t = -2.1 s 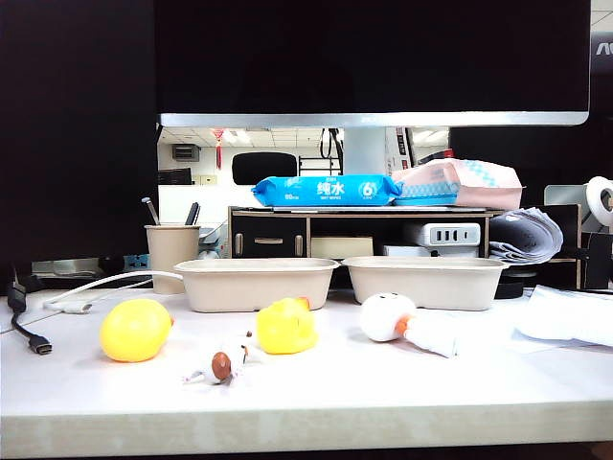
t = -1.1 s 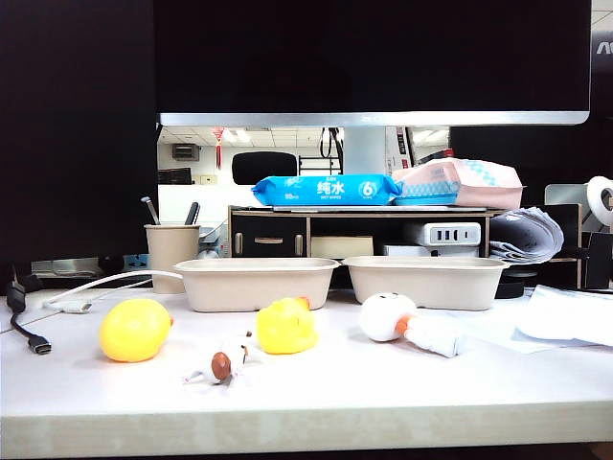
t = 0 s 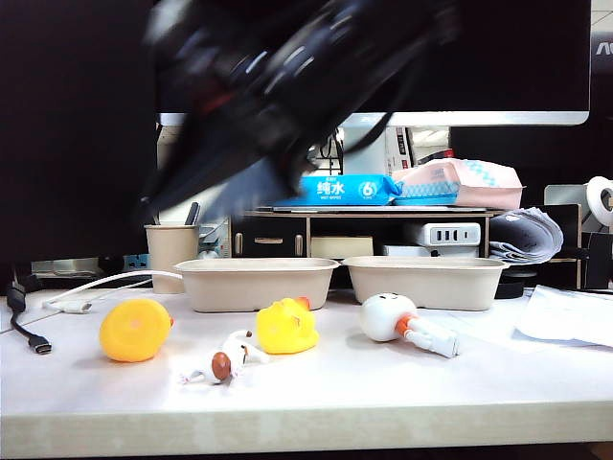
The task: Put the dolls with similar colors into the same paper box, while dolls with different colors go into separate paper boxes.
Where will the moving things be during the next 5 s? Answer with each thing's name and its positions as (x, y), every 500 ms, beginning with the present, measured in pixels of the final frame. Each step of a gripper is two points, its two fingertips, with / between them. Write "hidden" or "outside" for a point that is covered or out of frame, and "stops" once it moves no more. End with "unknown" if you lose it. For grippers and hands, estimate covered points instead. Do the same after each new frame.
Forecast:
round yellow duck toy: (136, 331) (136, 331) (136, 331) (137, 316) (135, 270) (192, 228) (238, 210) (230, 232) (228, 285) stops
robot's right gripper: (155, 210)/(196, 223) (99, 288)/(179, 277) (81, 338)/(161, 318) (114, 356)/(141, 347) (110, 310)/(136, 304) (183, 240)/(204, 237) (217, 225)/(235, 223) (209, 245)/(235, 240) (208, 224)/(251, 220) (231, 222)/(286, 229) (261, 259)/(318, 270)

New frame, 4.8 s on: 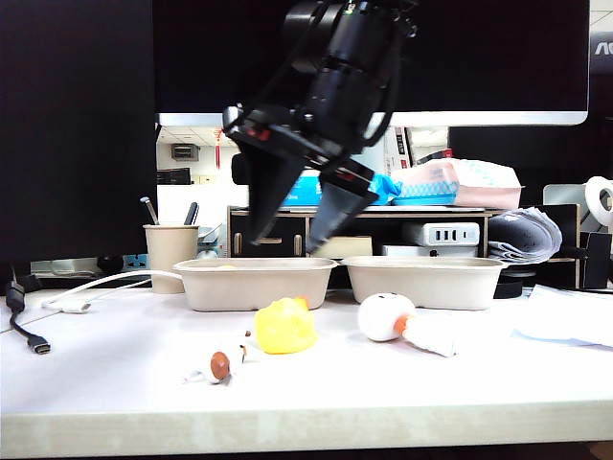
small yellow rubber duck: (286, 327) (289, 326) (293, 325) (294, 325) (297, 322) (290, 310) (258, 243) (259, 240) hidden hidden hidden
robot's left gripper: outside outside outside outside outside outside outside outside outside (1, 217)/(1, 217) (20, 278)/(20, 278)
robot's right gripper: (250, 242)/(306, 253) (265, 332)/(329, 329) (241, 336)/(308, 321) (260, 349)/(316, 332) (272, 343)/(306, 333) (273, 339)/(304, 330) (233, 260)/(263, 255) (239, 244)/(266, 239) (229, 246)/(266, 239) (246, 231)/(286, 230) (205, 266)/(260, 277)

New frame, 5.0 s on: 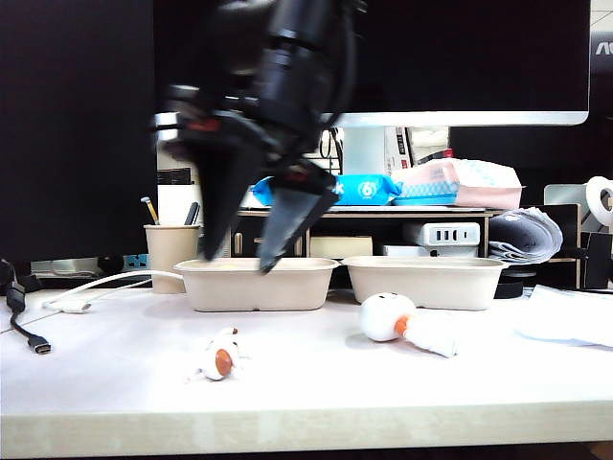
white and brown animal figurine: (222, 356) (222, 356) (222, 356) (222, 356) (221, 356) (221, 358) (221, 359) (227, 347) (258, 301) (289, 254) (363, 236)
robot's left gripper: (20, 278)/(20, 278) (20, 275)/(20, 275) (29, 274)/(29, 274) (29, 274)/(29, 274) (29, 274)/(29, 274) (29, 274)/(29, 274) (29, 274)/(29, 274) (29, 274)/(29, 274) (30, 249)/(30, 249) (27, 190)/(27, 190) (27, 191)/(27, 191)
robot's right gripper: (212, 262)/(264, 273) (158, 276)/(231, 283) (183, 354)/(260, 347) (172, 357)/(248, 351) (174, 362)/(248, 354) (185, 374)/(239, 367) (197, 370)/(227, 366) (200, 369)/(225, 365) (206, 358)/(229, 355) (261, 253)/(280, 253) (353, 227)/(367, 227)

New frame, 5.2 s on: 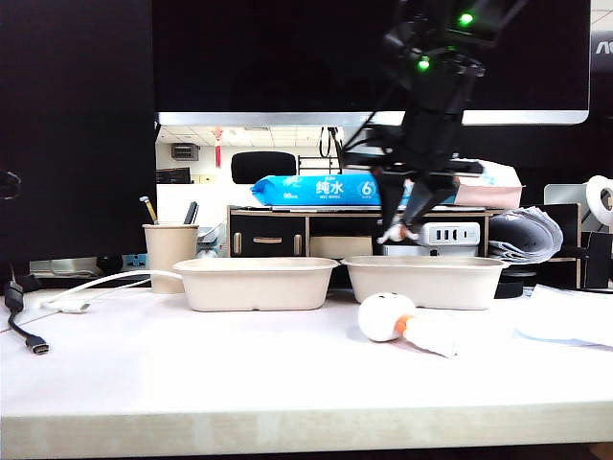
white and brown animal figurine: (398, 232) (397, 255) hidden hidden hidden hidden hidden hidden hidden hidden hidden
white doll with orange scarf: (404, 324) (404, 324) (404, 324) (404, 324) (404, 324) (404, 324) (404, 324) (404, 324) (401, 323) (398, 312) (388, 248)
robot's left gripper: (27, 191)/(27, 191) (27, 191)/(27, 191) (34, 220)/(34, 220) (33, 290)/(33, 290) (38, 306)/(38, 306) (40, 307)/(40, 307) (40, 307)/(40, 307) (40, 307)/(40, 307) (40, 306)/(40, 306) (44, 261)/(44, 261) (40, 214)/(40, 214)
robot's right gripper: (383, 232)/(398, 232) (383, 235)/(415, 236) (401, 229)/(437, 237) (415, 239)/(465, 253) (413, 295)/(471, 307) (391, 309)/(447, 316) (386, 346)/(440, 344) (401, 350)/(432, 343) (404, 349)/(429, 343) (403, 347)/(428, 341) (388, 261)/(413, 258)

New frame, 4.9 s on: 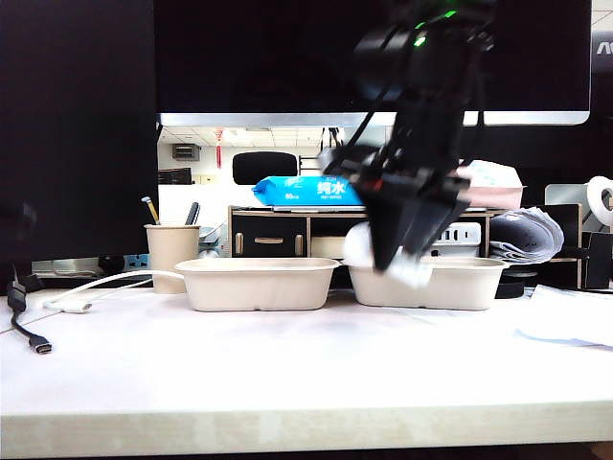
white doll with orange scarf: (384, 255) (405, 220) (417, 227) (428, 268) (431, 279) stops
robot's left gripper: (43, 231)/(43, 231) (32, 187)/(32, 187) (29, 188)/(29, 188) (10, 191)/(10, 191) outside outside stops
robot's right gripper: (383, 278)/(407, 275) (400, 217)/(424, 215) (412, 247)/(436, 243) (425, 247)/(463, 236) (439, 185)/(441, 184) (419, 153)/(420, 153) (450, 153)/(451, 153) (452, 157)/(453, 157) (469, 162)/(471, 162) (599, 55)/(600, 55) outside

